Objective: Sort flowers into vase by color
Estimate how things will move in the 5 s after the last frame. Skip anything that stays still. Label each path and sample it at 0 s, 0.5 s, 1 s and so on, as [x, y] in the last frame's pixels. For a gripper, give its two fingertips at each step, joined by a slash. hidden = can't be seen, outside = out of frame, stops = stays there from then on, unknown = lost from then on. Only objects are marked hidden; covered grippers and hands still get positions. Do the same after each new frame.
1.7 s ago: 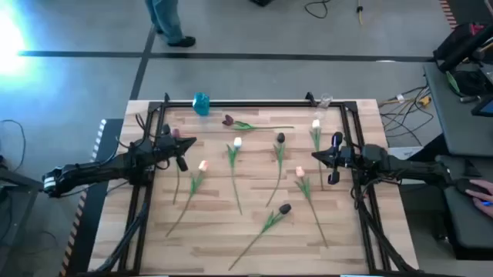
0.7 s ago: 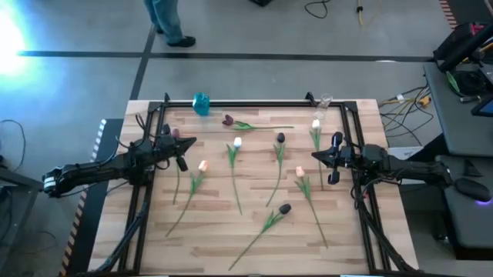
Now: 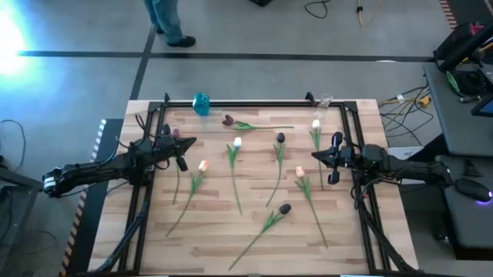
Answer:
purple tulip: [177, 164] [177, 164] [177, 164] [177, 164] [177, 164] [177, 164] [177, 164] [177, 164] [192, 150] [207, 137] [231, 133]
robot's left gripper: [197, 139]/[197, 139] [196, 136]/[196, 136] [205, 144]/[205, 144] [212, 154]/[212, 154] [196, 170]/[196, 170] [190, 165]/[190, 165] [181, 159]/[184, 160] [174, 155]/[181, 156] [178, 156]/[179, 156] [198, 139]/[198, 139] [239, 129]/[239, 129]

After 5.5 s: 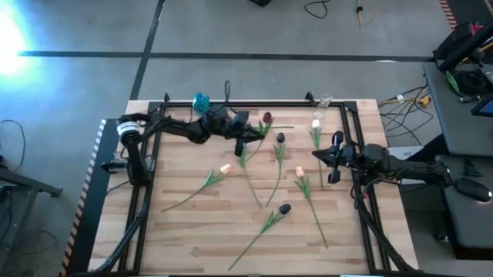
purple tulip: [260, 135] [274, 126] [277, 125] [276, 125] [275, 125] [277, 121] [303, 102] [333, 82] [334, 81] [333, 85] [330, 88]
white tulip: [247, 168] [276, 166] stops
robot's left gripper: [266, 137]/[266, 137] [274, 131]/[274, 131] [278, 126]/[278, 126] [276, 127]/[276, 127] [275, 127]/[275, 127] [276, 122]/[276, 124] [272, 120]/[271, 127] stops
robot's right gripper: [311, 154]/[311, 154] [321, 141]/[321, 141] [314, 136]/[314, 135] [294, 130]/[296, 126] [271, 123]/[273, 116] [272, 117]/[272, 117] [306, 93]/[306, 93] [336, 72]/[336, 72] [336, 69]/[336, 69] [334, 75]/[334, 75] [332, 78]/[339, 76]

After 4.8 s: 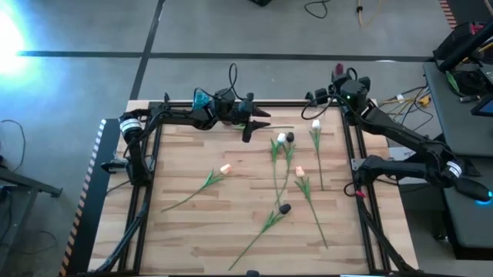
purple tulip: [331, 86] [329, 91] [330, 95] [330, 96] [330, 97] [331, 98] [337, 101] stops
robot's left gripper: [270, 117]/[270, 124] [270, 117]/[269, 124] [268, 119]/[268, 126] [266, 121]/[266, 128] [267, 122]/[267, 126] [267, 122]/[267, 126] [267, 121]/[267, 125] [270, 126]/[270, 126] [270, 133]/[270, 133] [254, 137]/[254, 137] [242, 137]/[242, 137]
robot's right gripper: [333, 77]/[336, 76] [331, 80]/[340, 77] [334, 79]/[344, 75] [348, 85]/[353, 81] [339, 83]/[341, 82] [341, 77]/[348, 73] [349, 84]/[354, 80] [350, 101]/[350, 101] [342, 119]/[342, 119] [337, 122]/[337, 122] [319, 126]/[319, 126]

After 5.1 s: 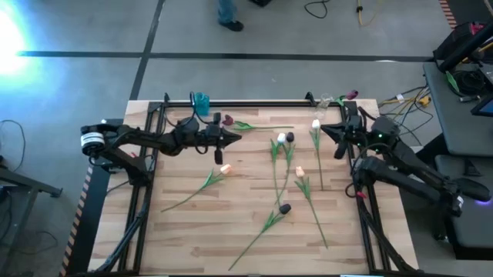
white tulip: [317, 150] [317, 150] [317, 150] [317, 150] [316, 149] [304, 140] [286, 132] [276, 131] [271, 130] stops
robot's left gripper: [242, 137]/[242, 137] [240, 136]/[240, 136] [240, 138]/[240, 138] [240, 139]/[240, 139] [240, 140]/[240, 140] [242, 141]/[242, 141] [247, 135]/[247, 136] [268, 132]/[268, 137] [269, 129]/[269, 134] [272, 129]/[272, 132] [272, 130]/[272, 130]
robot's right gripper: [318, 128]/[318, 128] [311, 138]/[313, 135] [315, 141]/[322, 138] [314, 145]/[321, 143] [313, 144]/[314, 143] [299, 135]/[300, 135] [280, 130]/[280, 130] [267, 126]/[267, 126] stops

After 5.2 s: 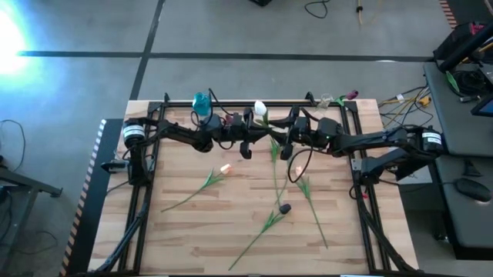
white tulip: [270, 130] [270, 131] [264, 129] [243, 112] [221, 94] [200, 77] [201, 82] [200, 85] [200, 82] [202, 77] [205, 79]
robot's left gripper: [271, 130]/[271, 130] [270, 131]/[270, 131] [264, 127]/[264, 127] [242, 120]/[242, 120] [218, 91]/[218, 91] [200, 74]/[200, 74] [201, 81]/[201, 81] [200, 84]/[202, 85] [195, 87]/[200, 91] [194, 99]/[199, 103] [202, 128]/[205, 133]
robot's right gripper: [265, 128]/[267, 122] [275, 126]/[278, 116] [280, 127]/[283, 119] [283, 129]/[283, 128] [283, 130]/[283, 130] [284, 130]/[284, 130] [284, 130]/[284, 130] [284, 130]/[284, 130] [284, 131]/[284, 131] [281, 133]/[281, 133] [279, 136]/[279, 136]

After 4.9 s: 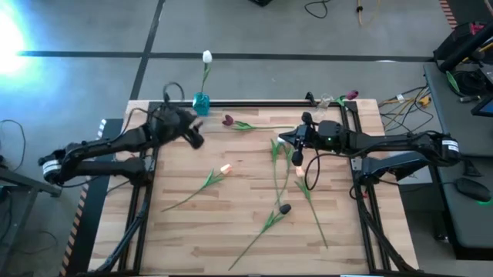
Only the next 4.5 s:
peach tulip: [201, 187] [201, 187] [201, 187] [203, 176] [201, 144] [195, 100] [193, 80] [192, 77] [189, 81] [198, 80]
robot's left gripper: [200, 118]/[204, 123] [210, 163]/[212, 167] [215, 172]/[218, 178] [219, 172]/[219, 173] [217, 124]/[217, 124] [201, 78]/[201, 78] [191, 61]/[191, 61] [190, 62]/[190, 62] [184, 67]/[185, 68] [193, 72]/[199, 75]
robot's right gripper: [279, 136]/[279, 135] [289, 138]/[289, 138] [291, 141]/[291, 141] [289, 141]/[289, 141] [289, 141]/[289, 141] [288, 138]/[288, 138] [288, 138]/[288, 138] [287, 137]/[287, 137] stops

